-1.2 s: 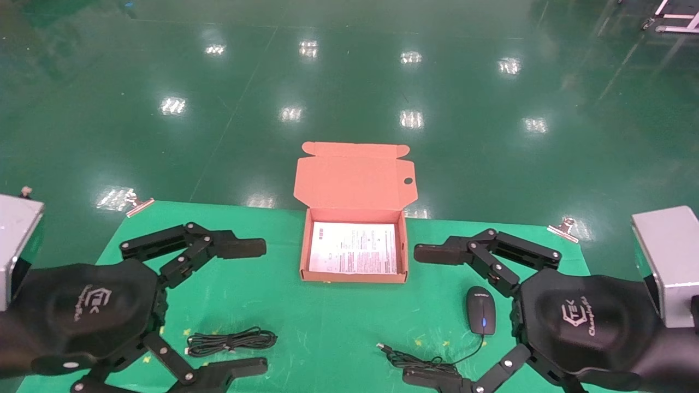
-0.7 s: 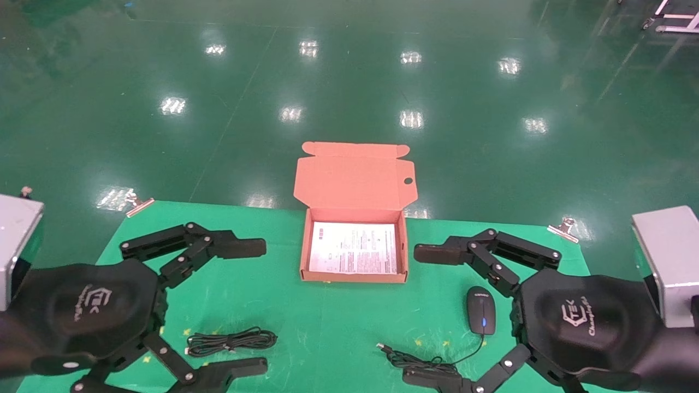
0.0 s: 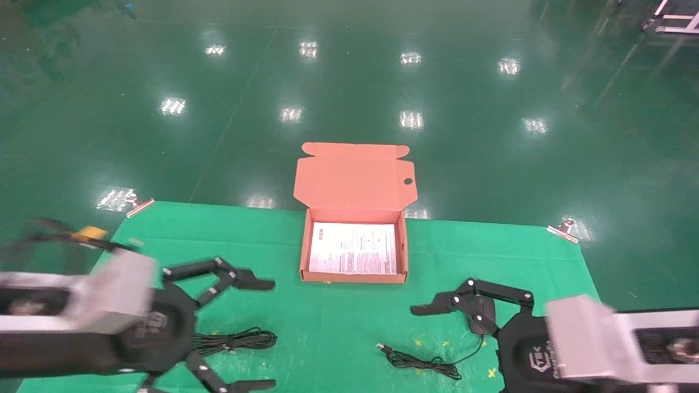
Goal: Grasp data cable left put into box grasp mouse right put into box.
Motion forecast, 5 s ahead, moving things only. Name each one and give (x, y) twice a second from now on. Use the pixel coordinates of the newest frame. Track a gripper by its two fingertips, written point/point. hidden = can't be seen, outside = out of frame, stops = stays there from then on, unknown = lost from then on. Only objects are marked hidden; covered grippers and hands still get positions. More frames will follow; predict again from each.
black coiled data cable: (232, 342) (232, 342) (232, 342) (232, 342) (232, 342) (232, 342) (232, 339) (232, 337) (234, 309) (253, 211) (245, 182)
black wired mouse: (481, 311) (481, 311) (481, 311) (481, 311) (481, 311) (481, 311) (481, 311) (480, 311) (480, 313) (425, 223) (391, 202)
robot's left gripper: (267, 372)/(269, 295) (247, 375)/(257, 318) (232, 368)/(241, 320) (235, 370)/(235, 325) (233, 364)/(231, 322) (230, 362)/(228, 323) (232, 357)/(231, 328) (233, 349)/(233, 337) (237, 321)/(237, 314) (251, 223)/(251, 217) (267, 154)/(266, 147)
robot's right gripper: outside/(423, 326) outside/(453, 350) outside/(459, 349) outside/(445, 354) outside/(441, 355) outside/(441, 356) outside/(441, 362) (444, 385)/(441, 371) (451, 335)/(450, 332) (441, 183)/(441, 180) (385, 101)/(385, 97)

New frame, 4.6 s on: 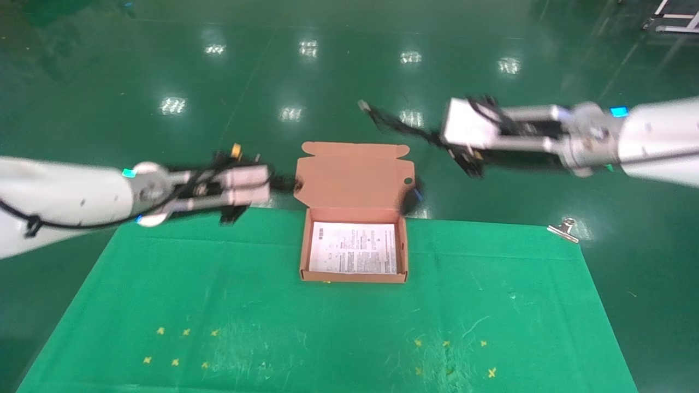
black coiled data cable: (258, 188) (241, 181) (225, 174) (216, 172) (212, 172) (245, 191) (289, 218) (345, 248) (358, 251) stops
black wired mouse: (411, 201) (386, 202) (362, 204) (347, 221) (340, 248) (344, 250) (347, 251) (341, 252) stops
robot's left gripper: (255, 204)/(255, 197) (267, 150)/(266, 143) (236, 169)/(235, 162) (206, 180)/(206, 173) (206, 180)/(206, 173) (218, 186)/(218, 180) (287, 219)/(287, 213) (345, 243)/(345, 237) (357, 244)/(358, 238) (346, 214)/(346, 201) (325, 184)/(322, 154)
robot's right gripper: (428, 157)/(428, 154) (381, 100)/(382, 96) (371, 138)/(372, 135) (345, 174)/(345, 171) (366, 221)/(366, 218) (370, 228)/(371, 225) (397, 212)/(400, 199) (438, 204)/(448, 174) (445, 211)/(459, 170) (444, 188)/(459, 143) (438, 171)/(454, 123)

